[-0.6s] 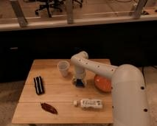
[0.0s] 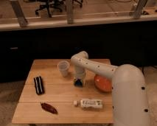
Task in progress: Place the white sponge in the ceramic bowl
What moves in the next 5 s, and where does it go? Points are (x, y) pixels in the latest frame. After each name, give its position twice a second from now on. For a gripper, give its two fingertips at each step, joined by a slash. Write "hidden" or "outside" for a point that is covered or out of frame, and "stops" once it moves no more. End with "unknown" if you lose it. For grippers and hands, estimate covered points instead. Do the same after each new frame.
blue and white sponge: (78, 83) (81, 82) (83, 81) (85, 80) (87, 79) (90, 78) (92, 77) (94, 76) (96, 75) (98, 75) (99, 75)
robot's right gripper: (79, 86)/(78, 86) (79, 86)/(78, 86) (78, 86)/(77, 86) (78, 85)/(77, 85) (81, 82)/(80, 82) (86, 80)/(85, 80) (90, 78)/(89, 78) (93, 78)/(92, 77) (96, 78)/(95, 77) (98, 78)/(97, 78) (100, 79)/(96, 77)

